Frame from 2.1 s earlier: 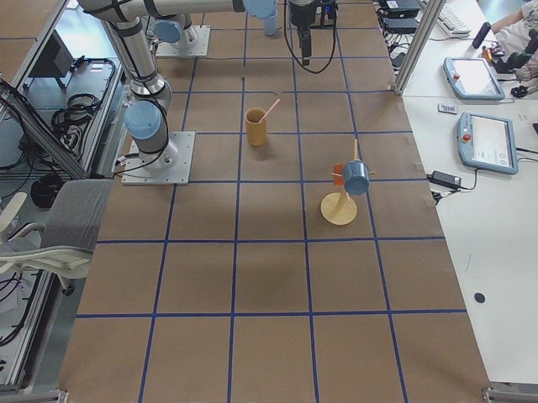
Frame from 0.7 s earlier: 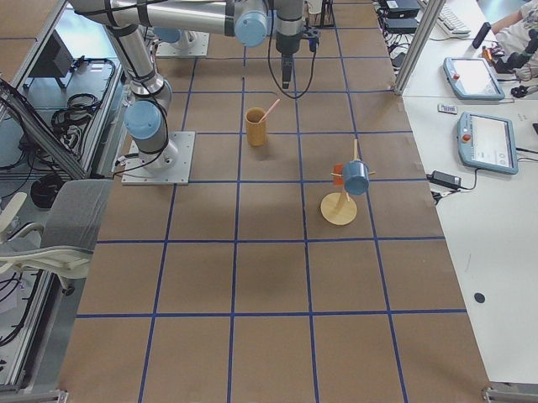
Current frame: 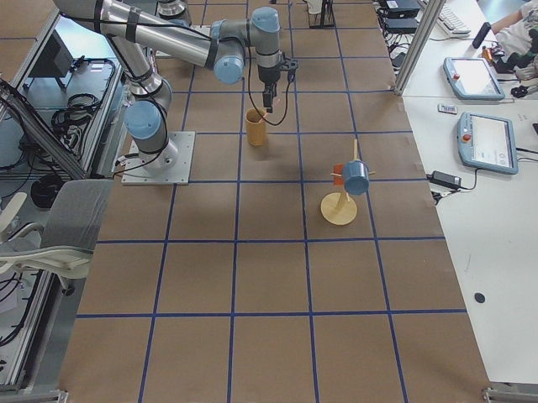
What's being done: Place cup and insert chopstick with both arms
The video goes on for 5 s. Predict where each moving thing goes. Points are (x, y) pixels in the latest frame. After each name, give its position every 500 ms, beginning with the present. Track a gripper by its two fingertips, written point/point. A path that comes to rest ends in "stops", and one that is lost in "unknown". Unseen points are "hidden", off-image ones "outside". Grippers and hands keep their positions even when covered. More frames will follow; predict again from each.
pink chopstick: (265, 117) (265, 117) (265, 116) (264, 115) (262, 100) (259, 76) (277, 62) (297, 52) (302, 54) (305, 52) (308, 50)
light blue cup: hidden hidden hidden hidden hidden (286, 31) (296, 49) (307, 69) (312, 81) stops
right gripper: (268, 112)/(268, 107) (270, 113)/(270, 108) (271, 112)/(271, 108) (272, 110)/(272, 107) (273, 91)/(273, 89) (273, 62)/(273, 60) (290, 47)/(290, 44) (307, 36)/(307, 34) (312, 36)/(312, 34) (315, 35)/(315, 32) (319, 33)/(319, 31)
left gripper: outside (269, 18)/(269, 14) (269, 18)/(269, 15) (269, 18)/(269, 15) (275, 21)/(275, 18) (286, 25)/(286, 22) (298, 45)/(298, 42) (310, 66)/(310, 63) (314, 78)/(314, 74) (314, 56)/(314, 52) (314, 34)/(314, 30)

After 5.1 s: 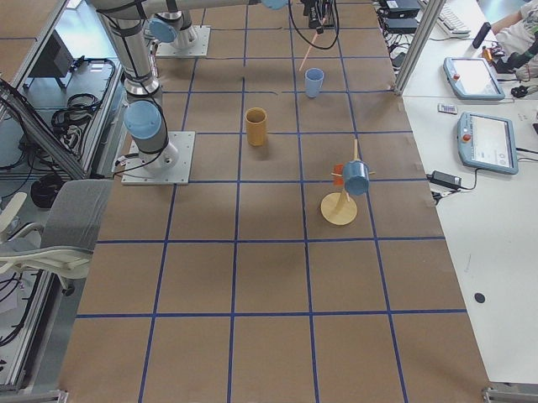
pink chopstick: (309, 50) (312, 53) (314, 56) (315, 61) (316, 67) (316, 72) (315, 73) (317, 75) (322, 77) stops
right gripper: (319, 33)/(319, 30) (321, 38)/(321, 35) (322, 42)/(322, 40) (323, 47)/(323, 45) (324, 52)/(324, 50) (324, 57)/(324, 54) (323, 60)/(323, 57) (324, 59)/(324, 55) (328, 52)/(328, 47) (317, 55)/(317, 50) (308, 57)/(308, 52)

